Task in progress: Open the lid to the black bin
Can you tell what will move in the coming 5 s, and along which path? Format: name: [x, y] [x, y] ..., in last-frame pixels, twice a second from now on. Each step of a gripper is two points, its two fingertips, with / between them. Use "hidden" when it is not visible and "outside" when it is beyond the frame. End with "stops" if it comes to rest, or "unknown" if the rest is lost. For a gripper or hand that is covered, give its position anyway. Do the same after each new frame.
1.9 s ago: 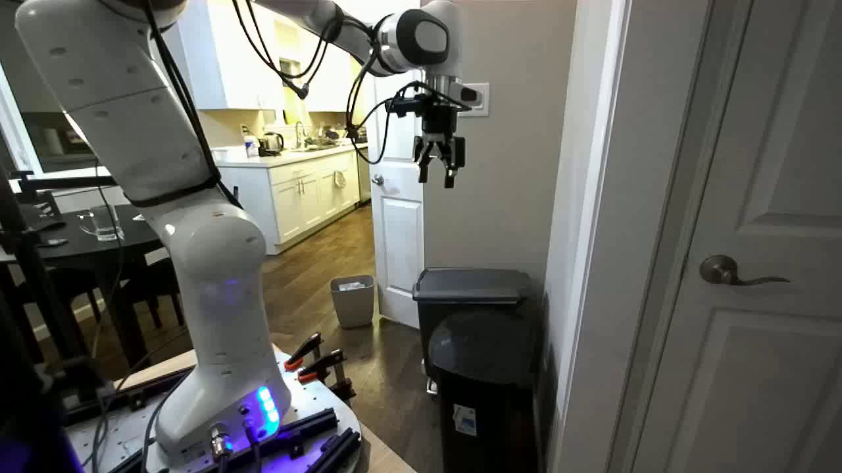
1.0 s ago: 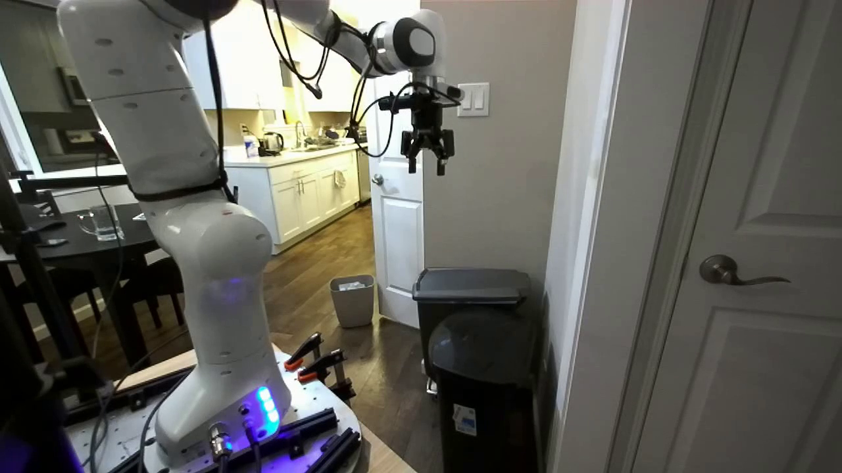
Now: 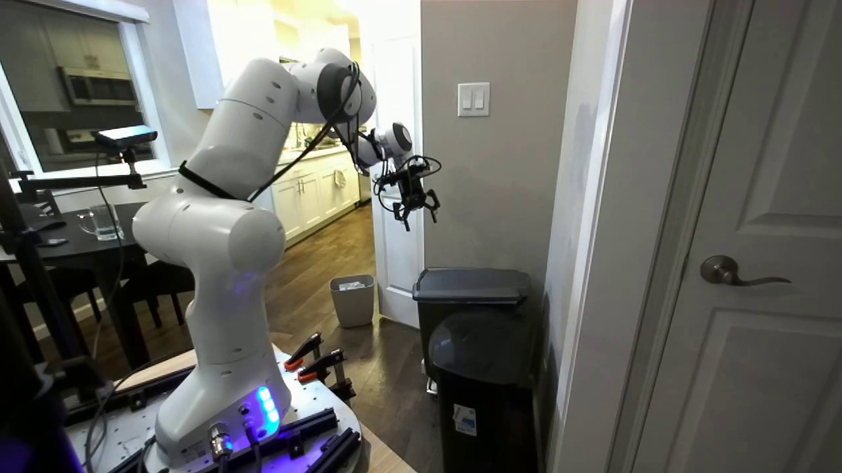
gripper: [435, 222]/[410, 230] [444, 234]/[419, 242] [441, 235]/[417, 243] [438, 279]/[414, 286] [449, 303]/[425, 309] [449, 303]/[426, 309] [449, 303]/[426, 309] [444, 309]/[422, 316] [440, 312]/[419, 322] [433, 303]/[414, 317] [442, 302]/[424, 319]

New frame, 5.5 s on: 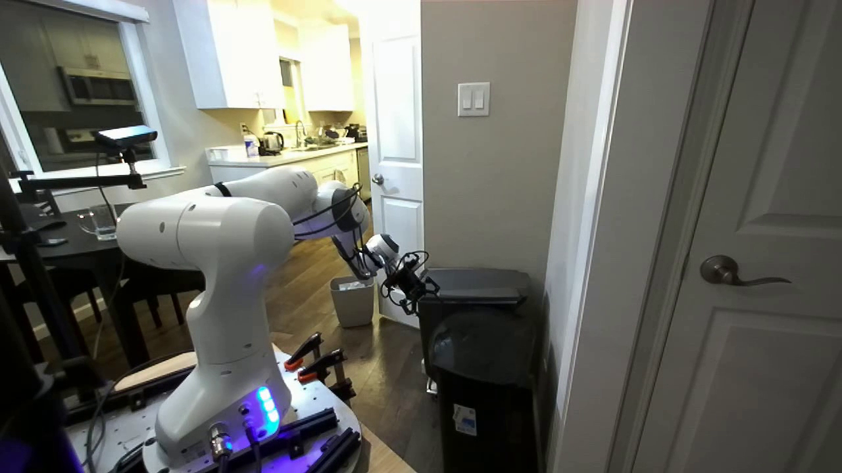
black bin lid: [483, 347] [483, 347] [483, 347] [484, 347] [491, 348] [496, 347] stops
gripper: [442, 303]/[424, 319] [447, 305]/[428, 321] [458, 315]/[438, 329] [456, 322]/[434, 332] [464, 319]/[443, 332] [472, 308]/[456, 326] [474, 296]/[460, 316] [473, 292]/[459, 312] [473, 296]/[459, 313] stops

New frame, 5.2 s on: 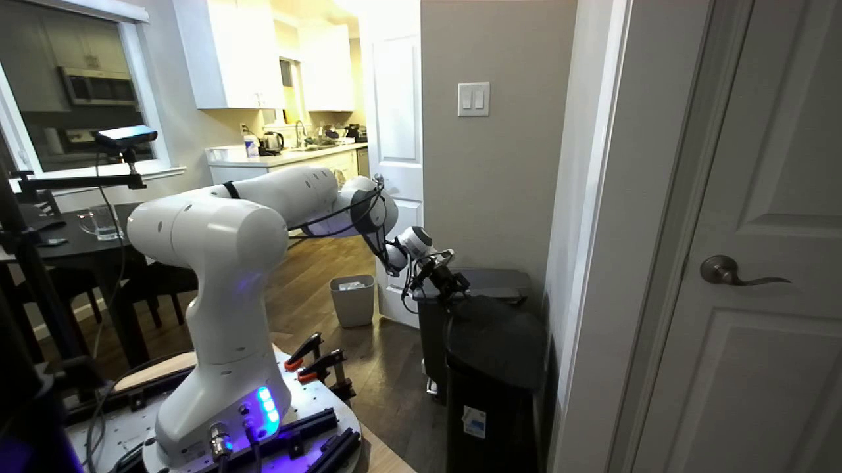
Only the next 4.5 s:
black bin lid: [496, 340] [496, 340] [496, 340] [496, 340] [501, 339] [516, 332] [527, 323] [532, 319] stops
gripper: [472, 302]/[458, 315] [472, 302]/[458, 315] [472, 302]/[458, 315] [471, 301]/[458, 315] [474, 298]/[461, 311] [508, 283]/[494, 295] [537, 267]/[522, 277] [551, 262]/[536, 270] [559, 257]/[543, 264] [550, 251]/[535, 256]

